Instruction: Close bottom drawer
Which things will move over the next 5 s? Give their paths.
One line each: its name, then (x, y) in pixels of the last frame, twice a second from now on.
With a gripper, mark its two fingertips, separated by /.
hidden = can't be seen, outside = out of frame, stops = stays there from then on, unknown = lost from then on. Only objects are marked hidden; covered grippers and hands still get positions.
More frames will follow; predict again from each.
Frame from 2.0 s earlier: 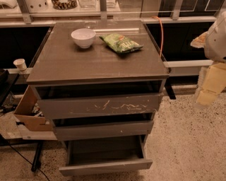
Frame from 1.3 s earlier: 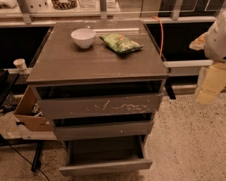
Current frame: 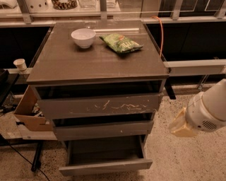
robot gripper with yellow fingers: (169, 127)/(171, 132) (168, 134)/(170, 138) (161, 152)/(162, 157) (156, 165)/(157, 169) (156, 168)/(157, 172) (157, 169)/(157, 173) (157, 169)/(158, 173) (153, 169)/(154, 173) (150, 170)/(150, 174) (148, 172)/(148, 175) (146, 174)/(147, 177)

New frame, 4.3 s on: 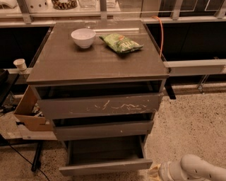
gray wooden drawer: (106, 154) (106, 154) (106, 154) (106, 154) (106, 154) (106, 154) (106, 154) (106, 153) (106, 151) (105, 147) (105, 144)
robot gripper with yellow fingers: (148, 171)/(149, 175) (147, 174)/(147, 177) (146, 176)/(146, 179) (144, 177)/(145, 180) (139, 175)/(140, 179) (136, 171)/(137, 174) (134, 168)/(134, 170) (131, 165)/(131, 168) (129, 164)/(129, 167) (128, 159)/(129, 162) (127, 154)/(128, 157)

